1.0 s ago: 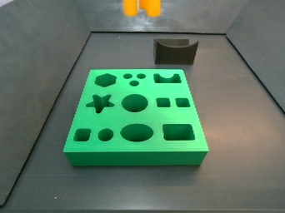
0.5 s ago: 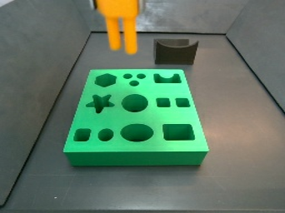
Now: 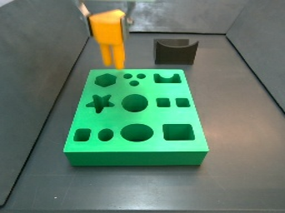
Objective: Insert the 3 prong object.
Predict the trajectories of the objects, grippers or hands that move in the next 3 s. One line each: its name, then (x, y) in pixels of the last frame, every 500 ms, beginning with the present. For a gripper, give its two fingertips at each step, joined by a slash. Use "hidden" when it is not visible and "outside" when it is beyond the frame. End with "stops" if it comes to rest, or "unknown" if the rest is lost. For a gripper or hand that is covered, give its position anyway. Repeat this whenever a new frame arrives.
orange three-prong peg: (110, 34) (128, 48) (133, 52) (132, 52) (132, 54) (132, 63) (131, 72)
robot gripper: (91, 36)/(124, 40) (110, 48)/(142, 52) (115, 52)/(146, 59) (116, 51)/(143, 61) (119, 52)/(142, 63) (120, 60)/(142, 71) (120, 69)/(142, 79)

